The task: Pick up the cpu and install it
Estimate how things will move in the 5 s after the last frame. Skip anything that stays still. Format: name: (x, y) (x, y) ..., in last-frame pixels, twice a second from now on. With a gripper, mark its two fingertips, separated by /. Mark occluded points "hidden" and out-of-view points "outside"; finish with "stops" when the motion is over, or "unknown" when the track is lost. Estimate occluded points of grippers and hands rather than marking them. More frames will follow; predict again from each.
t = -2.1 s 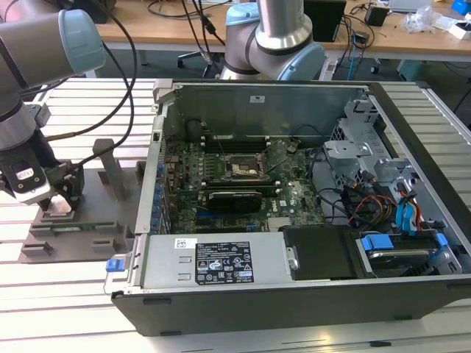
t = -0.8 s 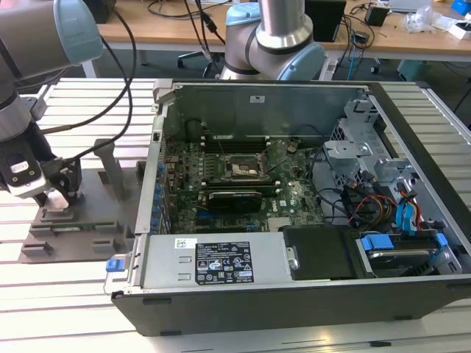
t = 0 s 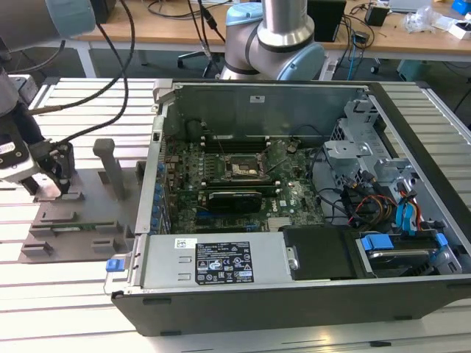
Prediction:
silver square CPU: (48, 190) (44, 184) (40, 179) (36, 174) (32, 170) (30, 165) (26, 161) (22, 154) (17, 147) (11, 135) (6, 127)
gripper: (69, 197)/(43, 198) (59, 181)/(31, 182) (56, 177)/(28, 178) (54, 173)/(25, 175) (52, 169)/(22, 170) (49, 165)/(19, 166) (46, 160)/(16, 162) (42, 154)/(11, 156) (37, 146)/(5, 147) (31, 137)/outside (27, 130)/outside

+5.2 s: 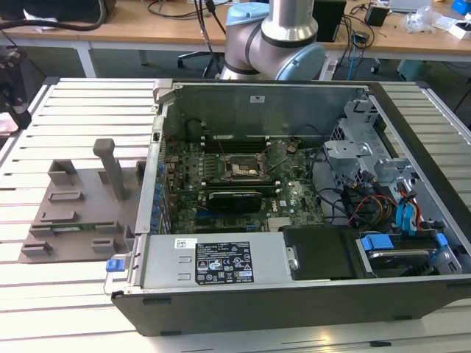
silver square CPU: (4, 124) (2, 120) (6, 117) (21, 117) (37, 116) (55, 116) (77, 116) (97, 116) (117, 116) (137, 116) (160, 116)
gripper: (25, 127)/outside (21, 121)/outside (21, 120)/outside (31, 120)/outside (56, 120)/(21, 121) (81, 120)/(47, 121) (98, 120)/(65, 121) (119, 120)/(85, 121) (136, 120)/(103, 121) (160, 120)/(127, 121) (187, 120)/(155, 121)

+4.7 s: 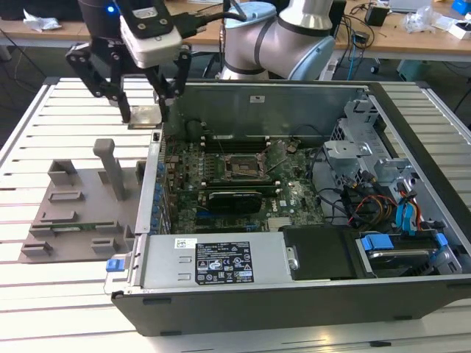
silver square CPU: (145, 116) (170, 116) (194, 117) (219, 117) (244, 117) (261, 117) (278, 117) (294, 117) (311, 118) (325, 119) (336, 120)
gripper: (170, 120)/(137, 121) (203, 120)/(171, 121) (222, 120)/(190, 121) (242, 120)/(211, 121) (259, 120)/(228, 121) (276, 120)/(245, 121) (292, 120)/(261, 121) (308, 121)/(278, 121) (323, 121)/(293, 121) (340, 122)/(311, 122) (350, 122)/(321, 123)

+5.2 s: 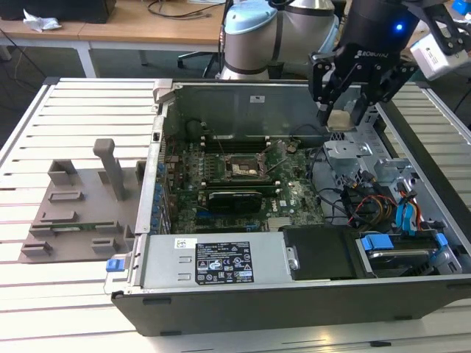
silver square CPU: (340, 121) (342, 124) (343, 127) (345, 131) (347, 133) (348, 135) (350, 137) (353, 138) (356, 140) (359, 141) (361, 143)
gripper: (352, 124)/(323, 124) (354, 128)/(326, 128) (355, 130)/(328, 130) (357, 133)/(330, 133) (359, 136)/(331, 136) (360, 138)/(333, 138) (362, 139)/(335, 139) (365, 141)/(338, 141) (367, 142)/(341, 142) (370, 144)/(344, 144) (372, 145)/(346, 145)

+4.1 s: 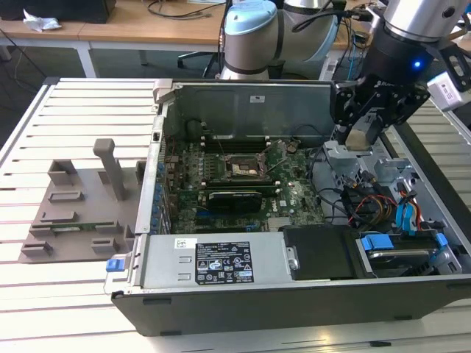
silver square CPU: (357, 140) (359, 142) (362, 143) (364, 144) (366, 145) (368, 146) (370, 147) (371, 147) (368, 148) (355, 148) (343, 148)
gripper: (368, 142)/(341, 142) (370, 144)/(344, 144) (373, 145)/(347, 145) (375, 146)/(349, 146) (378, 147)/(352, 147) (380, 148)/(354, 148) (382, 149)/(357, 149) (384, 149)/(359, 150) (381, 149)/(356, 149) (366, 150)/(341, 150) (352, 150)/(327, 150)

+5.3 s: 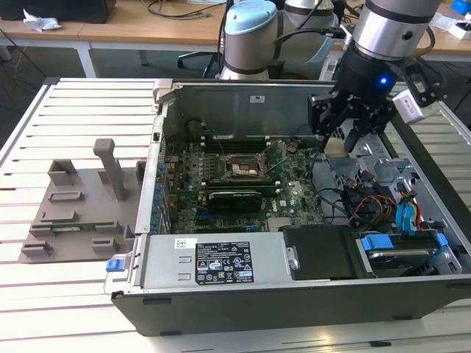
silver square CPU: (335, 148) (326, 147) (317, 146) (310, 145) (307, 144) (303, 141) (301, 138) (299, 136) (297, 134) (294, 133) (282, 133)
gripper: (346, 150)/(321, 151) (337, 150)/(312, 150) (329, 149)/(304, 149) (321, 148)/(296, 148) (317, 146)/(293, 146) (314, 144)/(290, 144) (312, 141)/(288, 141) (310, 139)/(287, 139) (308, 136)/(285, 136) (302, 135)/(280, 135) (293, 136)/(271, 136)

